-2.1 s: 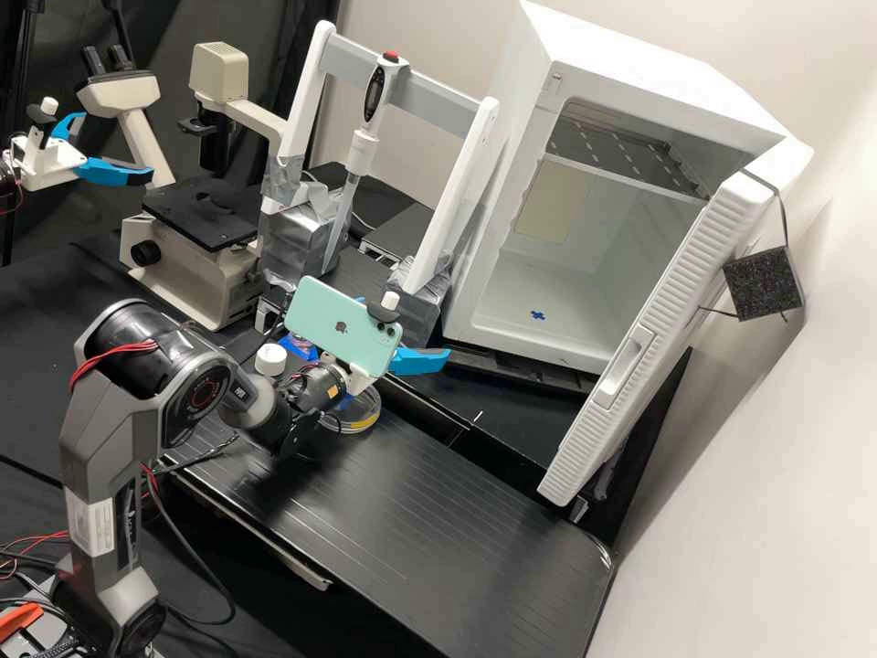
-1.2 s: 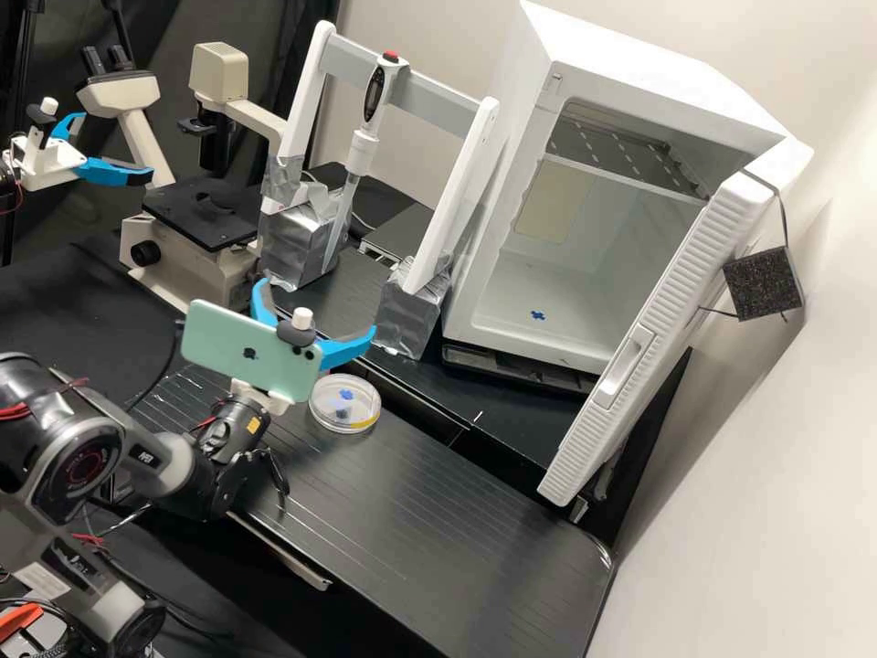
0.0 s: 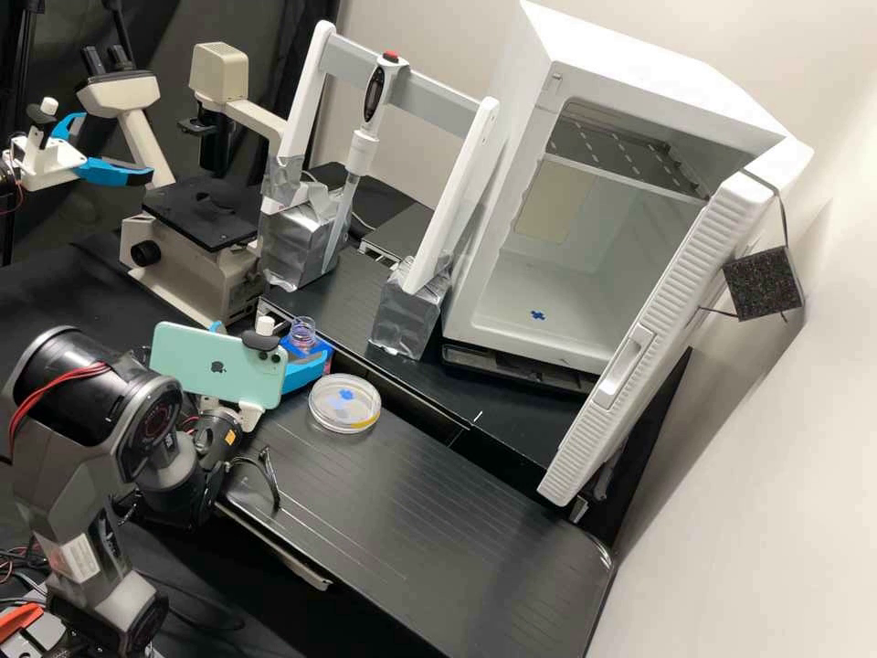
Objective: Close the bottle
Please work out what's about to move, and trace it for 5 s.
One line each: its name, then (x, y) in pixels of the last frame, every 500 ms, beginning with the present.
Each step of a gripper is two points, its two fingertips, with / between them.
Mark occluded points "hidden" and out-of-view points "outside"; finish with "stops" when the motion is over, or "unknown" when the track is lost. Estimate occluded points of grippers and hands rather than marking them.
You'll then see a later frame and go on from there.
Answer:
robot's right gripper: (288, 338)/(267, 332) (296, 342)/(274, 335) (304, 347)/(283, 340) (300, 345)/(280, 338) (300, 345)/(279, 338) (302, 342)/(281, 335) (309, 286)/(287, 279) (327, 282)/(306, 275) (323, 295)/(303, 288) (320, 302)/(300, 295) (327, 308)/(307, 301)

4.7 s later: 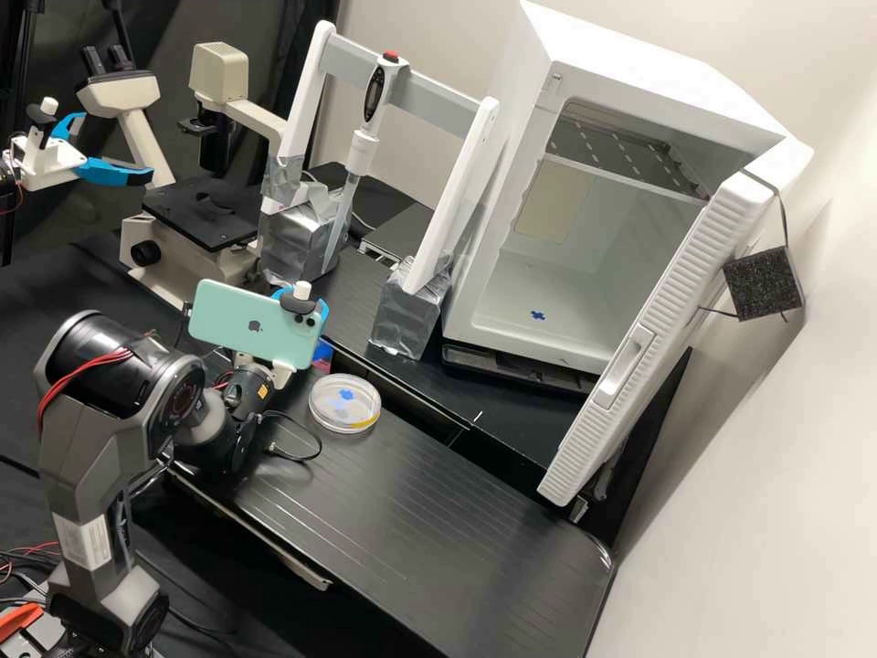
robot's right gripper: (320, 303)/(300, 296) (333, 314)/(313, 306) (325, 308)/(306, 300) (316, 309)/(296, 301) (321, 303)/(301, 295) (324, 301)/(304, 294) (313, 310)/(293, 303) (322, 307)/(302, 299) (327, 306)/(307, 299) (366, 329)/(261, 291) (365, 340)/(260, 301)

